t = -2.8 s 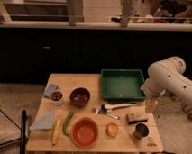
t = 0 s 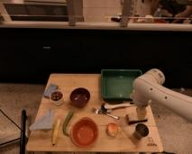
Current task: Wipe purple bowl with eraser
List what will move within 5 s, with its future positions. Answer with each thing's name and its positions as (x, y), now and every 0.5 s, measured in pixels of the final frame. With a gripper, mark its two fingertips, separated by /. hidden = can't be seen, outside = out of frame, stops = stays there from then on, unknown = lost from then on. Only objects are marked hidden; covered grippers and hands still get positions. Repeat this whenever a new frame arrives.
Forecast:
eraser with black felt: (137, 118) (137, 118) (137, 118) (137, 118) (137, 118) (137, 118) (137, 118) (137, 118) (136, 118) (135, 117) (133, 115)
robot's right gripper: (140, 118)/(131, 97) (140, 119)/(131, 100) (141, 120)/(131, 100) (144, 119)/(132, 100) (145, 121)/(133, 103) (145, 122)/(132, 105) (144, 124)/(132, 106) (144, 125)/(132, 108) (141, 121)/(135, 112) (139, 116)/(139, 115) (140, 113)/(139, 112)

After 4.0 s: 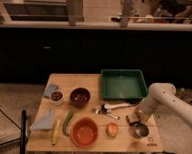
eraser with black felt: (136, 118) (135, 117) (133, 115) (132, 114) (130, 112) (128, 111) (127, 109) (125, 108) (122, 108) (120, 107) (117, 107)
robot's right gripper: (141, 121)/(135, 112) (139, 116)/(139, 115) (140, 113)/(139, 112) (140, 108)/(140, 107) (139, 107)/(138, 106) (135, 106)/(134, 105) (131, 106)/(130, 105) (126, 106)/(125, 105) (120, 106)/(119, 105) (115, 106)/(114, 105) (112, 106)/(111, 104)

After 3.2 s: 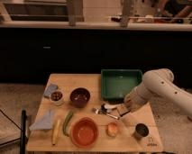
eraser with black felt: (126, 108) (124, 108) (121, 108) (119, 107) (116, 107) (114, 106) (112, 106) (109, 106) (107, 105) (104, 105) (102, 104)
robot's right gripper: (129, 106)/(129, 105) (124, 106)/(124, 105) (119, 106)/(118, 105) (113, 106)/(113, 105) (111, 105)/(110, 104) (108, 104)/(108, 103) (106, 102)/(105, 101) (105, 101)/(104, 100) stops

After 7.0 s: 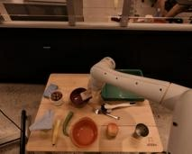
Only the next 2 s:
eraser with black felt: (89, 94) (88, 92) (85, 91) (81, 90) (79, 89)
robot's right gripper: (91, 92)/(91, 91) (91, 91)/(90, 90) (89, 88)/(88, 87) (84, 87)/(83, 86) (79, 89)/(79, 88)

